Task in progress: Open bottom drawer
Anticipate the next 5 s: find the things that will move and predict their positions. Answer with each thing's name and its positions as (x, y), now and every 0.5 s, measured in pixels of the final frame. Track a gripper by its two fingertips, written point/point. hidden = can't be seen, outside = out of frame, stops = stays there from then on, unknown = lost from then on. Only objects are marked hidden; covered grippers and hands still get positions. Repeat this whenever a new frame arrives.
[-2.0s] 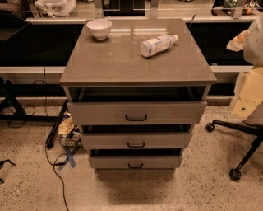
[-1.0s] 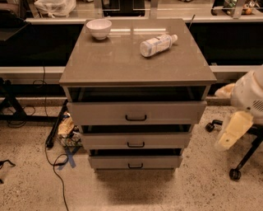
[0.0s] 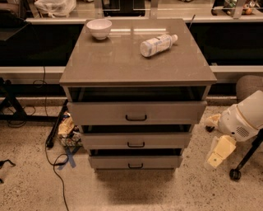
robot gripper: (205, 122)/(210, 167) (201, 130)/(204, 172) (195, 137)/(197, 177) (188, 143)/(191, 182) (180, 150)/(185, 188) (171, 157)/(179, 194) (166, 158)/(174, 195) (165, 159)/(172, 195) (161, 158)/(168, 194) (160, 157)/(165, 191) (160, 155)/(164, 189)

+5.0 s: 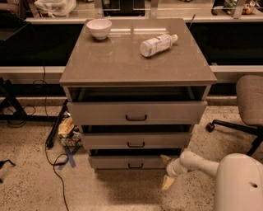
robot gripper: (160, 155)/(164, 189) (159, 154)/(162, 187) (158, 152)/(161, 185) (157, 152)/(160, 180) (157, 153)/(157, 171) (156, 155)/(156, 166) (156, 156)/(156, 167) (156, 156)/(156, 167) (157, 158)/(157, 169) stops

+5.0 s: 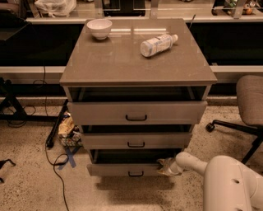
robot gripper: (157, 160)/(157, 171) (157, 160)/(157, 171) (157, 160)/(157, 171) (157, 160)/(157, 171) (157, 160)/(157, 171) (157, 160)/(159, 177) (158, 157)/(162, 188) (159, 158)/(162, 188) (160, 163)/(161, 182) (161, 167)/(161, 179) (161, 169)/(161, 181)

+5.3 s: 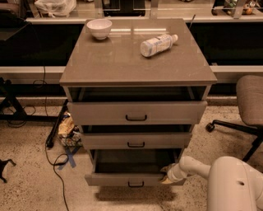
grey drawer with black handle: (135, 168) (135, 170) (135, 172) (135, 173) (135, 173) (135, 173) (135, 173) (135, 173) (135, 173) (135, 174) (135, 176)
robot gripper: (161, 170)/(161, 182) (162, 174)/(161, 186) (163, 178)/(162, 190) (164, 180)/(162, 192) (164, 180)/(162, 192) (164, 180)/(162, 192) (163, 176)/(161, 195) (161, 172)/(163, 205) (159, 175)/(163, 209) (159, 180)/(163, 209) (159, 184)/(162, 206)

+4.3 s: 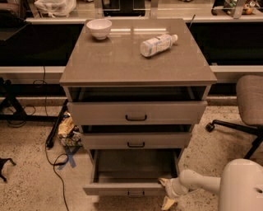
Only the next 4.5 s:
grey drawer with black handle: (135, 173) (135, 175) (135, 177) (135, 179) stops
robot gripper: (159, 179)/(163, 209) (159, 183)/(162, 207) (160, 187)/(162, 204) (160, 191)/(162, 204) (161, 193)/(163, 205) (162, 193)/(163, 205) (163, 188)/(166, 208) (164, 183)/(169, 209) (169, 179)/(177, 209) (175, 175)/(184, 209)

